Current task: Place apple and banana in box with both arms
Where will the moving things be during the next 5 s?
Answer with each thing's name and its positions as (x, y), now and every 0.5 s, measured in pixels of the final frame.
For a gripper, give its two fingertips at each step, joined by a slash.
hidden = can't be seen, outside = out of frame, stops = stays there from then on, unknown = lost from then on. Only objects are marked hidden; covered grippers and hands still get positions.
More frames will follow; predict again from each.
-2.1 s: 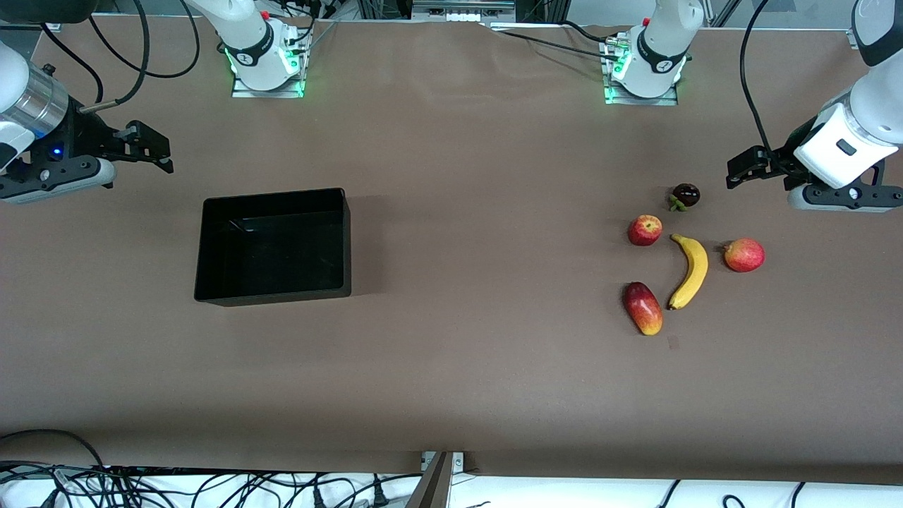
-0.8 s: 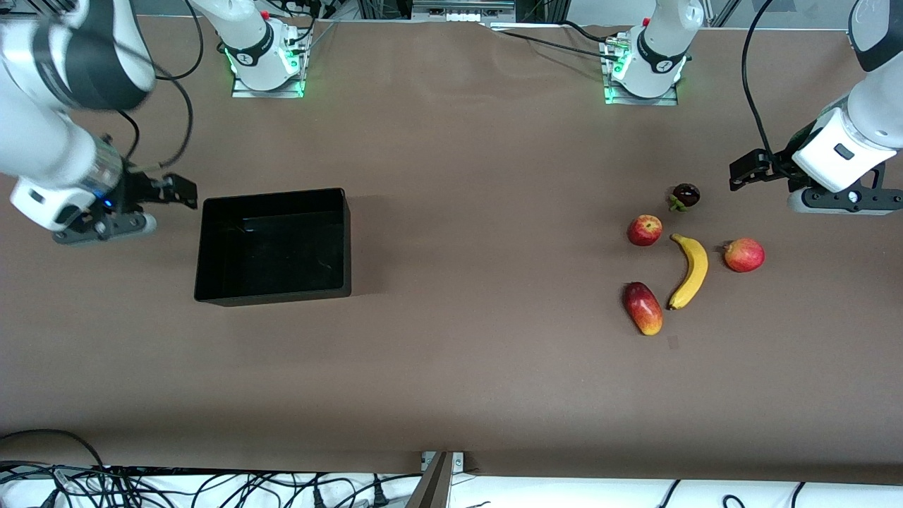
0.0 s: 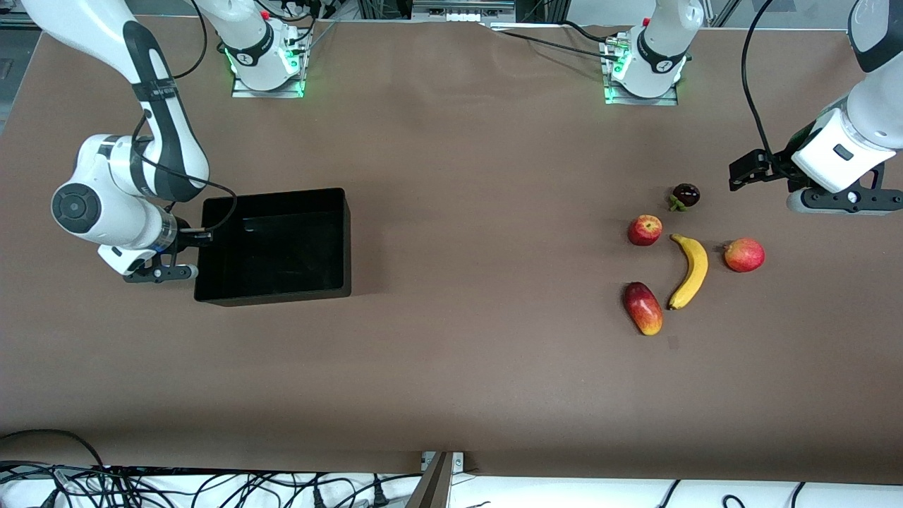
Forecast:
black box: (274, 247) (274, 247) (285, 254) (325, 256) (409, 250) (493, 244) (548, 241) stops
robot's left gripper: (733, 186)/(787, 187) (733, 185)/(786, 186) (732, 185)/(786, 186) (732, 185)/(786, 187) (732, 185)/(785, 187) (732, 186)/(785, 187) (722, 186)/(774, 187) (686, 183)/(734, 188) (657, 189)/(691, 211) (642, 203)/(671, 228) (632, 213)/(659, 237)
robot's right gripper: (183, 246)/(222, 243) (200, 244)/(223, 242) (213, 245)/(215, 245) (239, 257)/(241, 257) (362, 237)/(363, 237) (459, 224)/(461, 224) (478, 225)/(480, 225) (467, 233)/(490, 234) (389, 240)/(434, 243) (269, 207)/(319, 207) (180, 168)/(229, 165)

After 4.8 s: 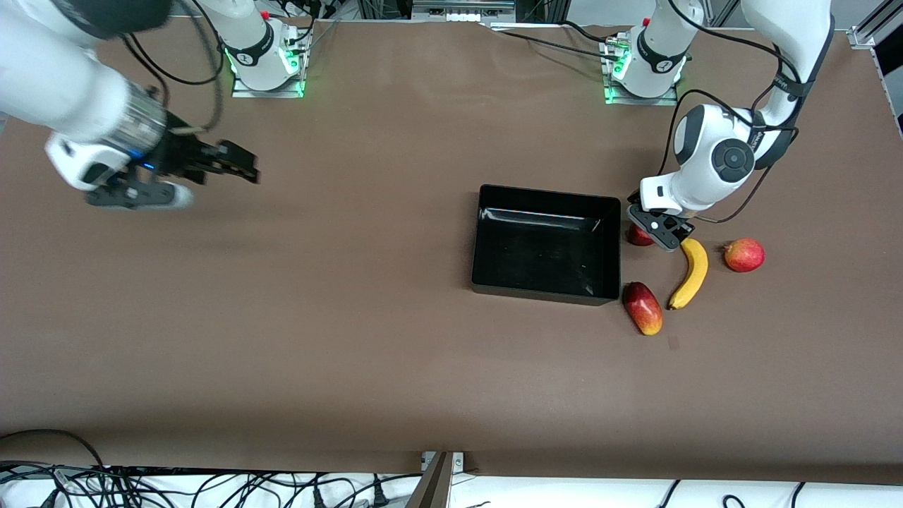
red apple: (645, 230) (655, 221) (666, 213) hidden hidden hidden (570, 222) stops
yellow banana: (691, 271) (691, 271) (691, 271) (691, 271) (691, 271) (691, 271) (691, 271) (691, 271) (691, 271) (686, 265) (635, 253)
robot's left gripper: (634, 212)/(661, 236) (636, 218)/(655, 236) (659, 202)/(681, 221) (588, 195)/(615, 207) (564, 218)/(589, 226) (554, 217)/(583, 226) (607, 209)/(649, 217) (685, 241)/(724, 261) (682, 268)/(712, 290) (684, 269)/(694, 277) (705, 256)/(717, 264)
robot's right gripper: (205, 179)/(254, 177) (162, 164)/(214, 161) (150, 167)/(203, 165) (144, 169)/(199, 168) (136, 172)/(191, 173) stops

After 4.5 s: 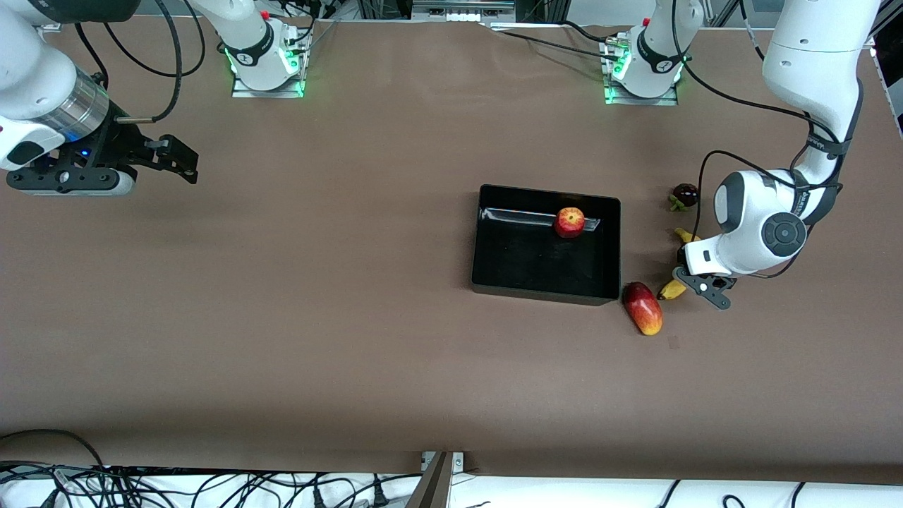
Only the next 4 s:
yellow banana: (686, 265) (634, 252) (582, 239) (530, 227) (524, 231) (522, 236) stops
robot's left gripper: (684, 269)/(694, 277) (705, 255)/(717, 263) (630, 225)/(645, 230) (528, 226)/(542, 228) (523, 235)/(536, 236) (520, 239)/(534, 241) (522, 234)/(559, 238) (592, 213)/(640, 211) (694, 176)/(751, 175)

